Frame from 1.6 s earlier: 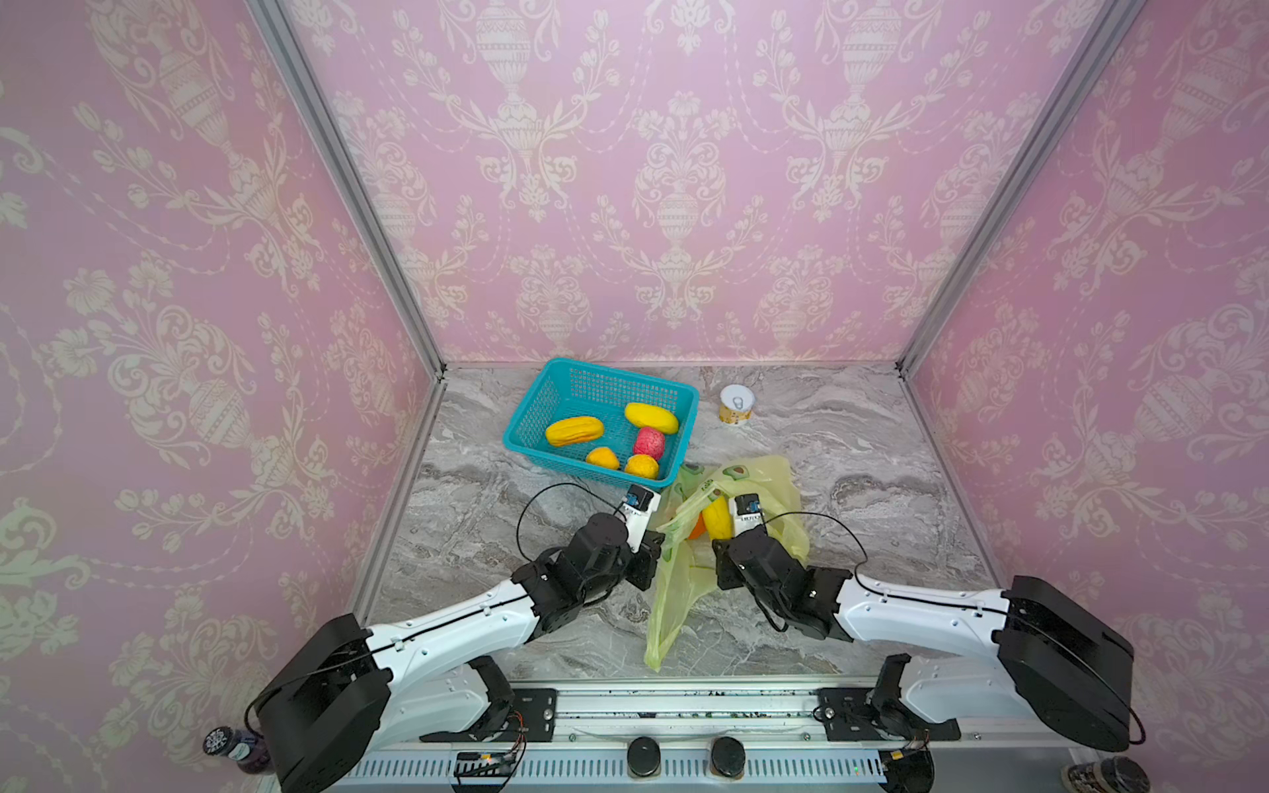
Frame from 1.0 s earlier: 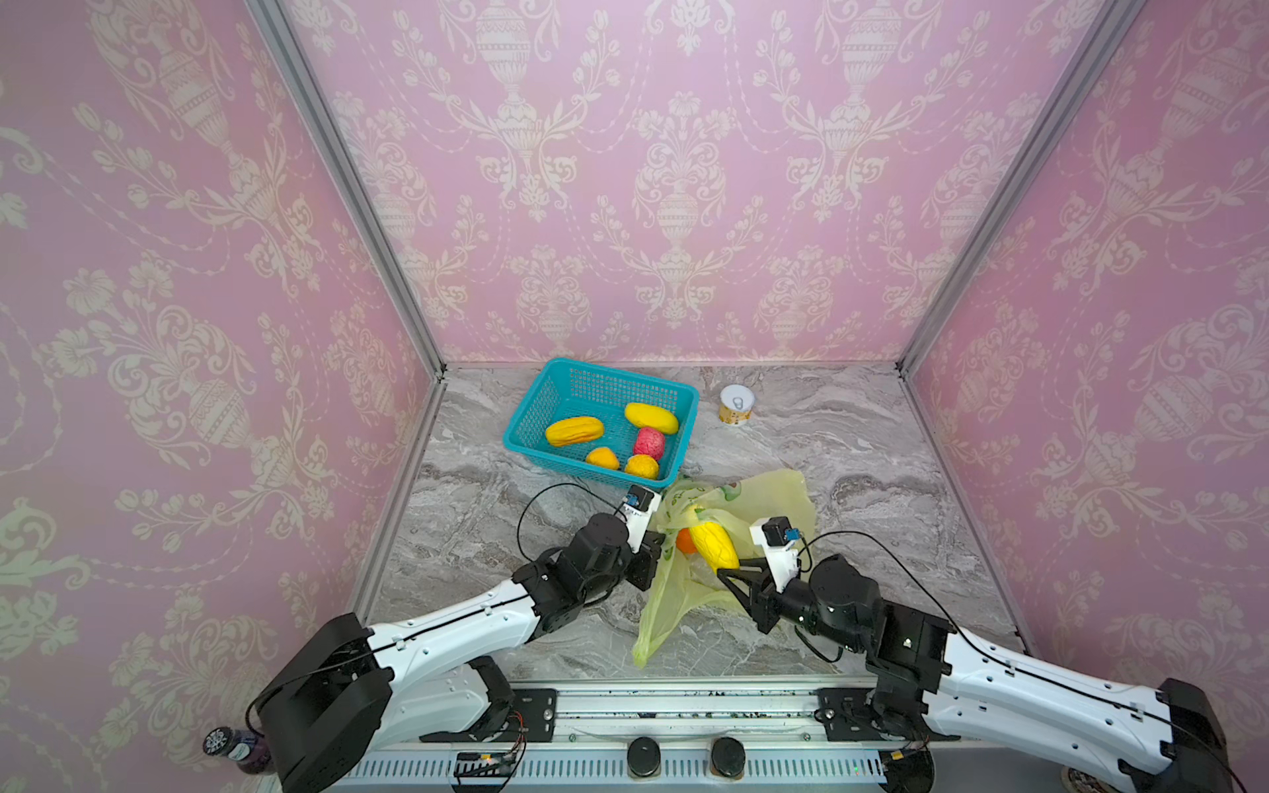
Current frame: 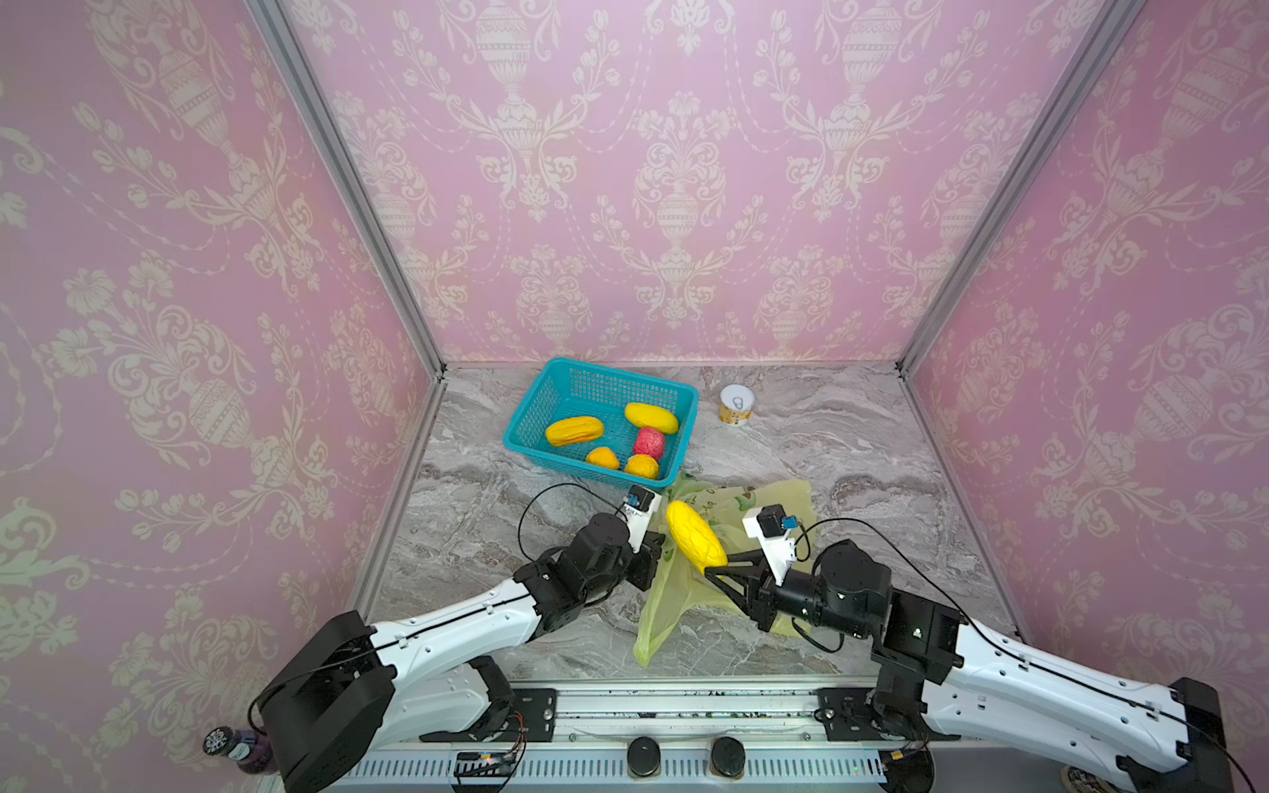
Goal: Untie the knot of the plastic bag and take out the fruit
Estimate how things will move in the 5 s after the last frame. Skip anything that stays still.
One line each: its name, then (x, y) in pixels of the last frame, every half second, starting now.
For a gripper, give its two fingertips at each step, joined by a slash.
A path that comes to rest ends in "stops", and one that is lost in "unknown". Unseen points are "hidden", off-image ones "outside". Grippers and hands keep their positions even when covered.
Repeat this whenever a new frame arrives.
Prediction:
long yellow fruit: (696, 535) (669, 455) (652, 406) hidden hidden hidden (672, 440) stops
robot's right gripper: (705, 571)/(711, 563) (681, 466)/(692, 462) (636, 426)/(646, 424) (635, 436)/(645, 434) (650, 431)/(669, 428) (652, 440)/(688, 434) (677, 523)/(704, 506) (670, 576)/(688, 560) (686, 577)/(706, 559) (699, 609)/(710, 596) (683, 569)/(698, 560)

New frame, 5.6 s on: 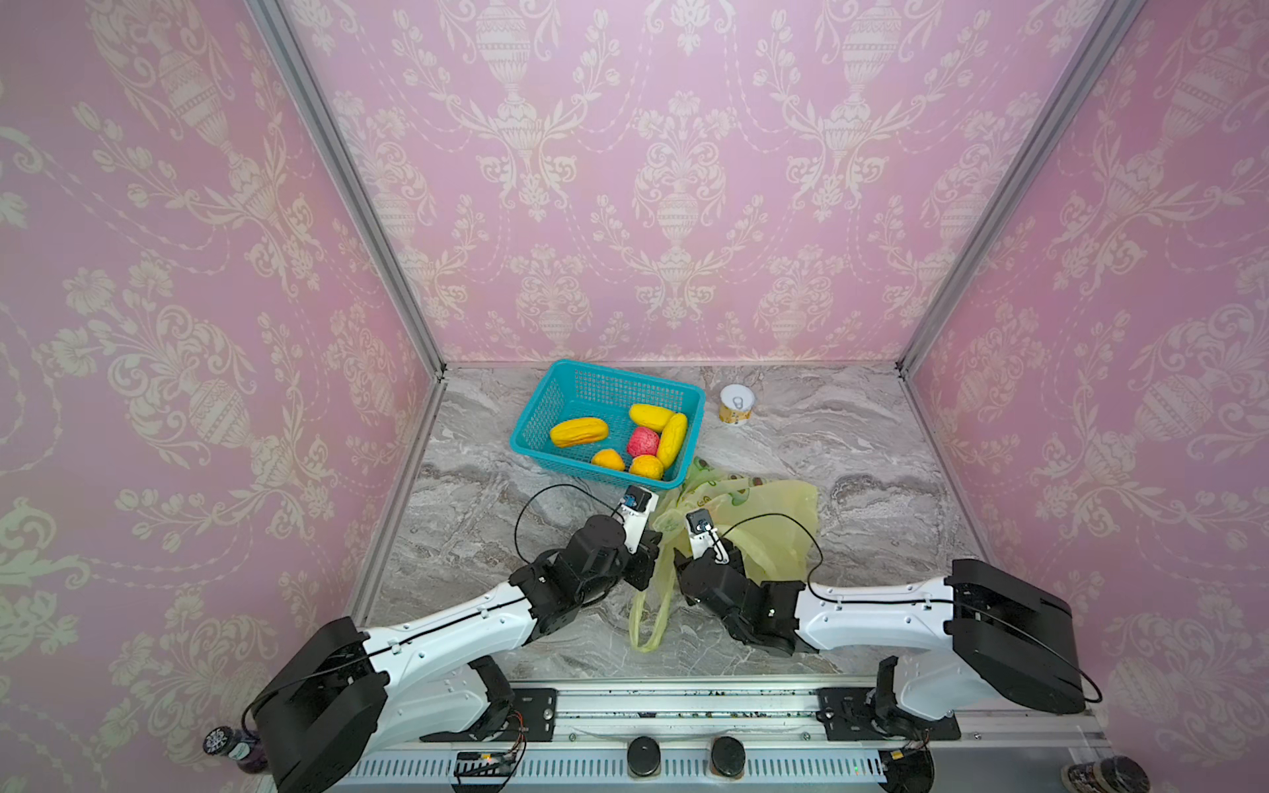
yellow-green plastic bag: (736, 541) (730, 534) (723, 536) (722, 547) (722, 571) (728, 571) stops
round orange fruit: hidden (694, 533) hidden hidden hidden (702, 553) (708, 551) (710, 553) (713, 560) (727, 559) (693, 486)
robot's right gripper: (675, 550)/(704, 539) (683, 535)/(720, 528) (664, 506)/(706, 505) (674, 510)/(701, 508) (676, 542)/(704, 534) (683, 546)/(716, 537) (687, 545)/(725, 536) (695, 556)/(728, 550) (695, 566)/(723, 554) (712, 579)/(732, 558) (679, 509)/(705, 494)

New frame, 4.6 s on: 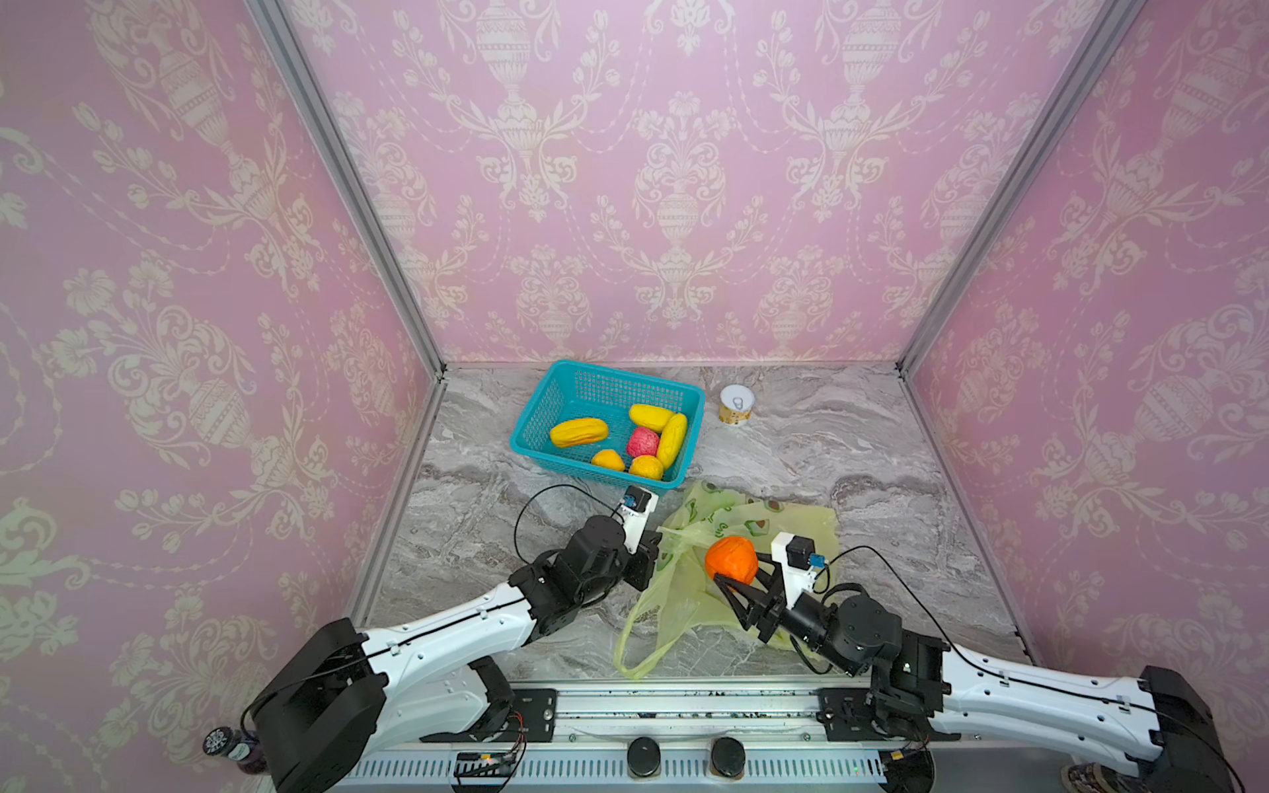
yellow-green plastic bag: (732, 569) (734, 575) (734, 575) (734, 575) (734, 575) (734, 573) (734, 569) (735, 562) (732, 550) (729, 541) (722, 539)
round orange fruit: (730, 559) (684, 468) (642, 412) hidden (609, 435) (597, 441) stops
robot's right gripper: (715, 577)/(735, 555) (667, 477)/(695, 468) (623, 410)/(650, 407) (619, 423)/(650, 419) (637, 429)/(681, 418) (701, 531)/(726, 517) (698, 599)/(715, 580) (691, 559)/(714, 548) (691, 528)/(739, 523) (684, 513)/(727, 510) (684, 508)/(725, 503)

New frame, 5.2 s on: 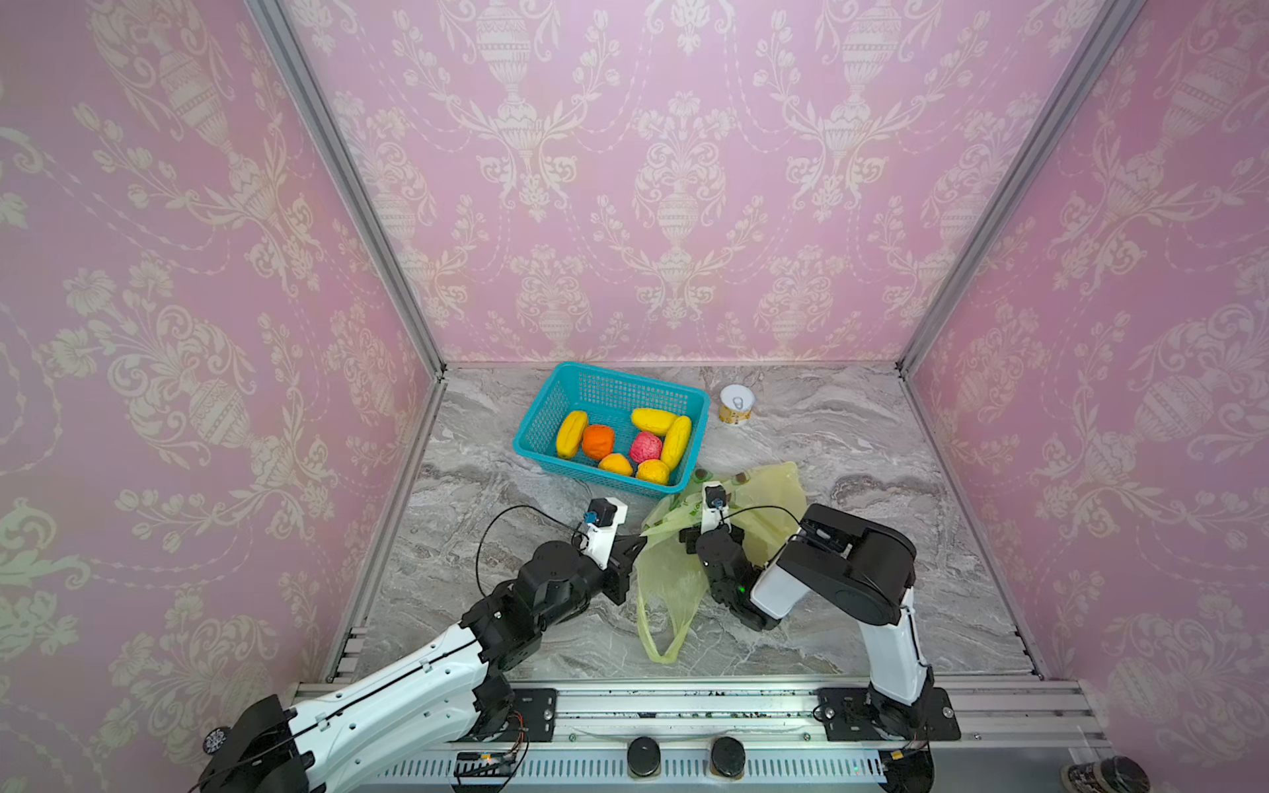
green fruit: hidden hidden hidden hidden hidden (701, 534) (724, 539) (701, 488) hidden hidden hidden
robot's right gripper: (686, 501)/(722, 497) (695, 504)/(714, 501) (681, 483)/(726, 482) (683, 480)/(710, 481) (690, 492)/(709, 491) (674, 535)/(692, 529) (704, 551)/(721, 538) (698, 503)/(719, 493) (623, 423)/(645, 418) (593, 429)/(612, 422) (597, 432)/(628, 422)

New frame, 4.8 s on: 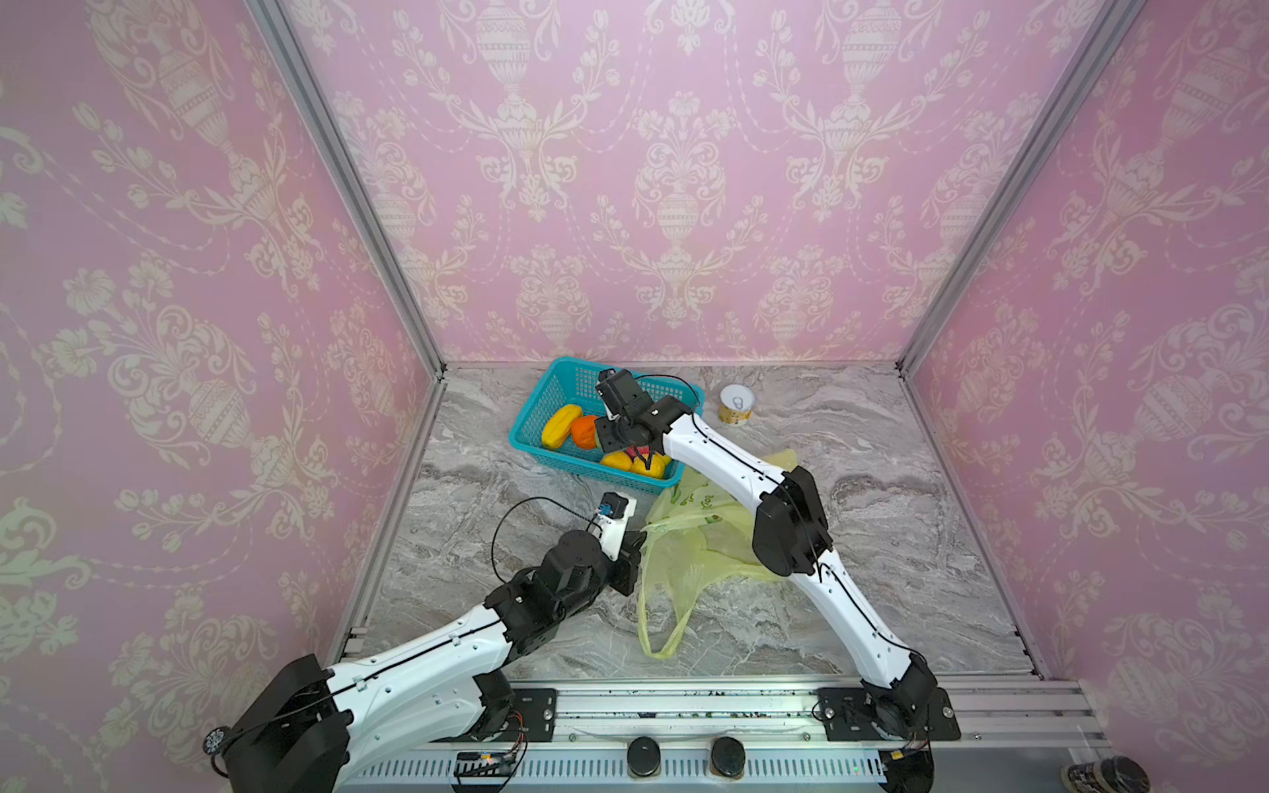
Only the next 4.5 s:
yellow-green plastic bag: (722, 531) (726, 530) (757, 512) (805, 466) (825, 458) (825, 458) (825, 458) (822, 455) (811, 444) (811, 442)
robot's left gripper: (645, 535)/(646, 536) (647, 534)/(647, 534) (688, 491)/(689, 491) (747, 421)/(748, 422) (732, 411)/(770, 428) (665, 393)/(721, 411) (485, 478)/(541, 471) (498, 478)/(546, 478) (474, 475)/(524, 470) (476, 479)/(525, 472)
robot's right gripper: (600, 432)/(621, 426) (597, 436)/(639, 421) (687, 421)/(739, 406) (799, 491)/(855, 488) (814, 499)/(872, 503) (827, 494)/(884, 505) (813, 513)/(870, 514) (826, 500)/(881, 503) (801, 493)/(850, 489) (800, 482)/(849, 478)

